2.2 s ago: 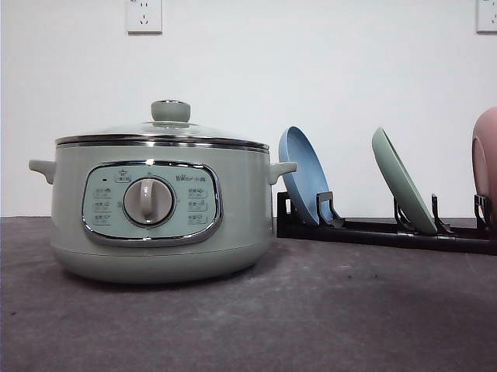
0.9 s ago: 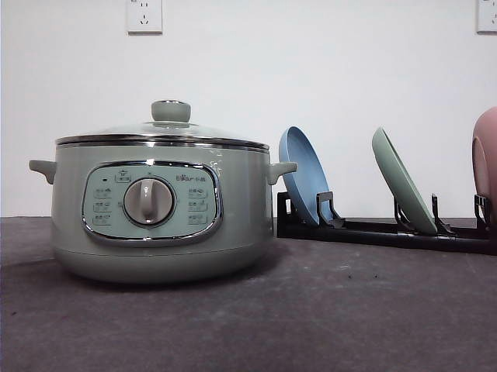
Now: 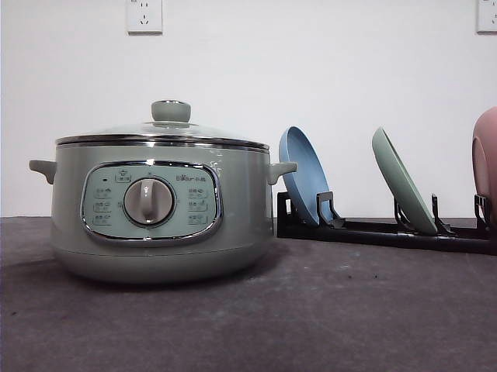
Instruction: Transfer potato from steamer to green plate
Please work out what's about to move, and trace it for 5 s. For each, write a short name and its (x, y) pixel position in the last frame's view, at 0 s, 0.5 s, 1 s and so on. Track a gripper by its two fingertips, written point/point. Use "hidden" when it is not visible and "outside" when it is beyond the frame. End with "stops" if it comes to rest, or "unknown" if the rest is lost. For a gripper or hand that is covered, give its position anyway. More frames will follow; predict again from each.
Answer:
green plate: (404, 181) (404, 181) (404, 181) (404, 181) (404, 181) (404, 181) (404, 181) (396, 143) (413, 96) (425, 71) (416, 152)
robot's right gripper: outside outside outside/(442, 14) (363, 71)/(396, 83) (357, 135)/(386, 143) (364, 143)/(377, 147) (371, 150)/(371, 150) (363, 113)/(363, 113) (352, 33)/(352, 33) (371, 16)/(371, 16) (382, 137)/(382, 137)

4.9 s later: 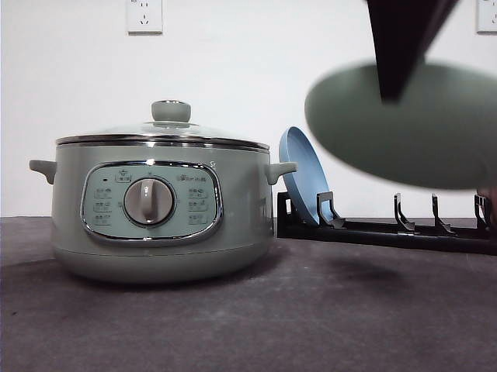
green plate: (415, 126) (416, 257) (414, 294) (413, 306) stops
robot's left gripper: outside outside outside outside outside outside outside outside (159, 75)/(194, 57) (181, 117)/(213, 108) (187, 136)/(220, 129)
robot's right gripper: (374, 99)/(374, 99) (390, 263)/(390, 263) (373, 367)/(386, 340) (334, 292)/(357, 272) (262, 24)/(291, 38) outside outside outside/(293, 3) outside/(294, 4) outside/(297, 6) outside/(297, 6)

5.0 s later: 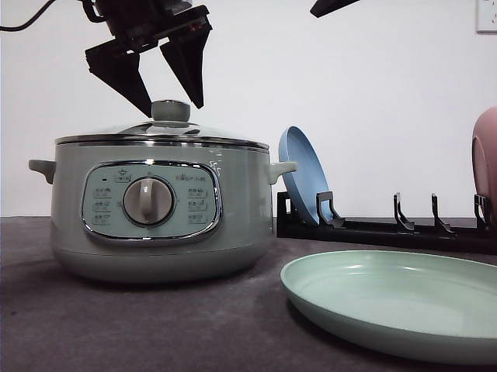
glass steamer lid: (163, 131) (163, 131) (163, 131) (163, 131) (163, 131) (163, 131) (134, 91) (43, 33) (5, 37) stops
robot's left gripper: (187, 136)/(220, 129) (188, 137)/(218, 130) (190, 139)/(217, 132) (192, 145)/(217, 139) (203, 143)/(204, 143) (203, 142)/(203, 142) (169, 91)/(169, 91) (68, 36)/(68, 36) (29, 41)/(29, 41) stops
robot's right gripper: outside/(297, 6) outside/(297, 6) outside/(297, 6) outside/(297, 6) outside/(298, 7) outside/(301, 10) outside/(301, 10) outside/(301, 10) outside/(302, 20) (206, 12)/(240, 44) (151, 119)/(186, 133)

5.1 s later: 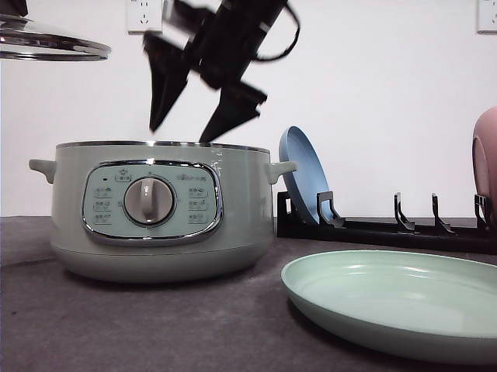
glass steamer lid: (5, 37) (5, 38) (5, 39) (5, 39) (5, 39) (8, 38) (18, 36) (33, 34) (47, 32) (66, 28) (93, 50)
brown potato: hidden hidden hidden hidden hidden (246, 42) (352, 47) (414, 166) (434, 255) (437, 278) (437, 281)
robot's left gripper: (29, 41)/(29, 41) (28, 41)/(29, 41) (28, 41)/(29, 41) (28, 41)/(29, 41) (29, 41)/(29, 41) (32, 41)/(33, 41) (45, 40)/(45, 40) (67, 37)/(68, 37) (82, 34)/(82, 34) (101, 31)/(101, 31) (135, 38)/(135, 38)
robot's right gripper: (148, 139)/(183, 150) (144, 177)/(180, 183) (138, 198)/(174, 202) (150, 206)/(165, 207) (155, 112)/(169, 117) outside/(253, 0) (340, 28)/(356, 36) (390, 172)/(410, 178) (408, 249)/(431, 255) (394, 269)/(451, 282) (358, 154)/(421, 174)

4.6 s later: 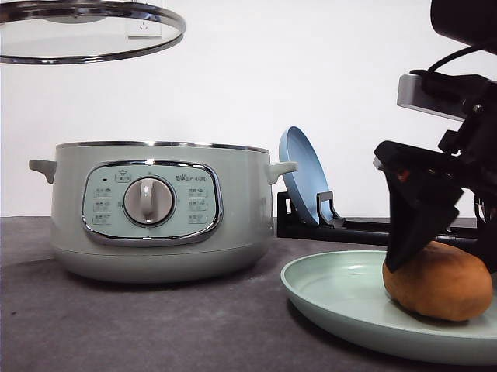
glass steamer lid: (71, 27) (101, 58) (130, 89) (159, 120) (162, 125) (163, 128) stops
robot's left gripper: (106, 30)/(106, 29) (146, 53)/(146, 53) (185, 100)/(185, 100) (197, 122)/(197, 122) (205, 137)/(205, 137) (201, 140)/(202, 139) (184, 145)/(215, 139) (175, 95)/(205, 86) (152, 14)/outside (132, 18)/outside (146, 2)/(147, 2)
robot's right gripper: (389, 266)/(455, 281) (359, 129)/(421, 149) (371, 83)/(432, 104) (373, 86)/(435, 107) (373, 86)/(435, 106) (373, 86)/(435, 107) (374, 87)/(436, 107) (372, 87)/(433, 107) (361, 90)/(421, 121) (361, 92)/(421, 133) (391, 112)/(391, 112)

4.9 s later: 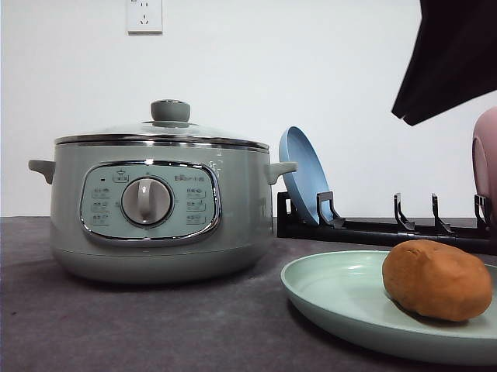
robot's left gripper: (146, 2)/(146, 2) (146, 2)/(147, 2) outside outside outside outside outside outside stops
robot's right gripper: (392, 113)/(392, 113) (391, 112)/(391, 112) (391, 112)/(391, 112) (391, 112)/(391, 112) (391, 112)/(391, 112) (391, 112)/(391, 112) (391, 112)/(391, 112) (391, 112)/(391, 112) (391, 112)/(391, 112) (400, 95)/(400, 95) outside

